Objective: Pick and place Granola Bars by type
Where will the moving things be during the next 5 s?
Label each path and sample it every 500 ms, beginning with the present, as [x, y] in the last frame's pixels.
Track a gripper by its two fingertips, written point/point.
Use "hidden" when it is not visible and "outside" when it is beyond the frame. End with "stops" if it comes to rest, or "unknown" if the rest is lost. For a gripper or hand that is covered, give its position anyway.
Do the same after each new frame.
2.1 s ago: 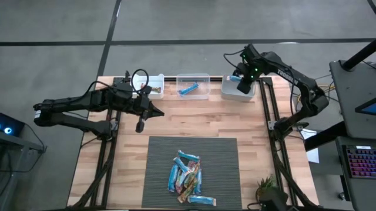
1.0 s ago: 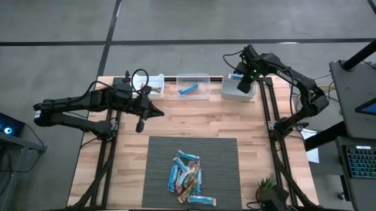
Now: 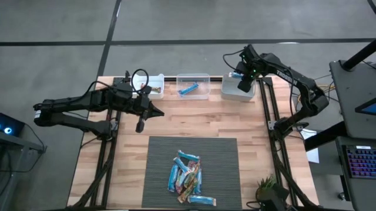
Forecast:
blue granola bar: [239, 76] [239, 79] [239, 81] [239, 89] [239, 93] [239, 93] hidden hidden [239, 93] stops
robot's right gripper: [244, 80]/[245, 78] [244, 83]/[245, 81] [244, 86]/[245, 84] [243, 86]/[245, 83] [241, 86]/[242, 85] [236, 86]/[236, 86] [222, 93]/[222, 93] [207, 125]/[207, 125] [202, 158]/[201, 158] [202, 173]/[202, 173] [201, 174]/[201, 174]

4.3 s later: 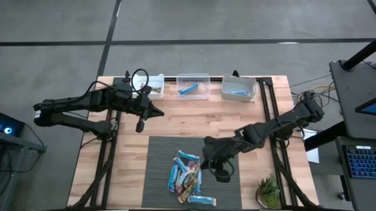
robot's left gripper: [164, 114]/[164, 114] [164, 114]/[164, 114] [164, 115]/[164, 115] [166, 116]/[166, 116] [165, 124]/[165, 124] stops
robot's right gripper: [201, 169]/[201, 169] [202, 175]/[202, 175] [201, 174]/[201, 174] [201, 175]/[201, 175] [201, 175]/[201, 175] [204, 176]/[204, 176] [206, 182]/[206, 182] [206, 192]/[206, 191] [206, 198]/[207, 190] [206, 197]/[207, 189] [206, 194]/[206, 189]

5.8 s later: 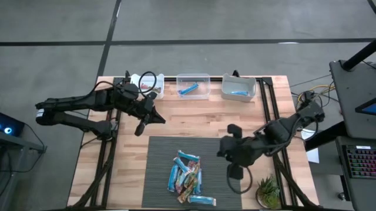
robot's left gripper: [165, 122]/[165, 122] [168, 119]/[167, 122] [175, 123]/[174, 129] [176, 142]/[173, 149] [182, 146]/[179, 152] [186, 144]/[182, 152] [184, 151]/[179, 160] [185, 157]/[178, 165] stops
robot's right gripper: [218, 154]/[218, 154] [228, 145]/[228, 145] [232, 140]/[232, 140] stops

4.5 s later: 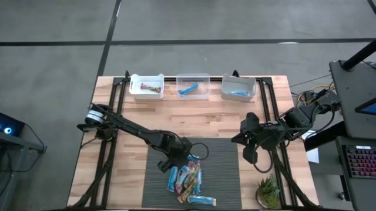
robot's left gripper: [184, 159]/[177, 166] [184, 159]/[178, 165] [184, 161]/[177, 167] [184, 162]/[177, 168] [184, 163]/[179, 168] [185, 163]/[179, 168] [187, 163]/[181, 168] [197, 163]/[191, 169] [191, 164]/[185, 169] [198, 166]/[192, 172] [194, 166]/[189, 172]

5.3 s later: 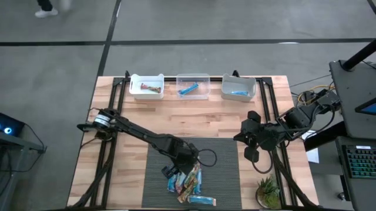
blue granola bar: hidden hidden hidden hidden hidden hidden hidden [206, 138] [212, 120] [216, 105] [216, 99]
robot's left gripper: [188, 167]/[182, 172] [185, 163]/[179, 168] [183, 160]/[177, 165] [183, 160]/[177, 164] [181, 160]/[178, 163] [180, 161]/[179, 162] [185, 158]/[183, 160] [200, 139]/[199, 140] [211, 116]/[210, 118] [218, 103]/[217, 106] [218, 95]/[218, 97]
robot's right gripper: [234, 138]/[234, 138] [234, 138]/[234, 138] [234, 138]/[234, 138] [234, 138]/[234, 138] [234, 138]/[234, 138] [234, 138]/[234, 138] [234, 138]/[234, 137] [243, 125]/[243, 125] [255, 115]/[255, 115] [260, 115]/[260, 115] [261, 108]/[261, 108]

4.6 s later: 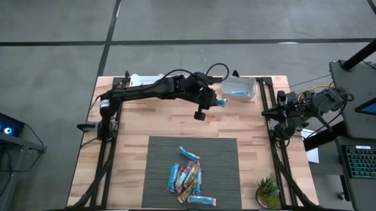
blue granola bar: [217, 103] [216, 98] [216, 94] [215, 90] [214, 85] [215, 77] [221, 74] [229, 71] [231, 67] [228, 71] [228, 73]
robot's left gripper: [218, 102]/[217, 104] [218, 93]/[217, 95] [216, 90]/[216, 92] [217, 90]/[216, 92] [217, 86]/[216, 88] [214, 78]/[214, 80] [224, 75]/[224, 77] [231, 74]/[231, 75] [232, 68]/[232, 70] [230, 74]/[230, 76] [230, 75]/[230, 76]
robot's right gripper: [261, 114]/[261, 114] [261, 106]/[261, 106] [258, 104]/[258, 104] [252, 107]/[252, 107] [247, 104]/[247, 104] [247, 101]/[247, 101] stops

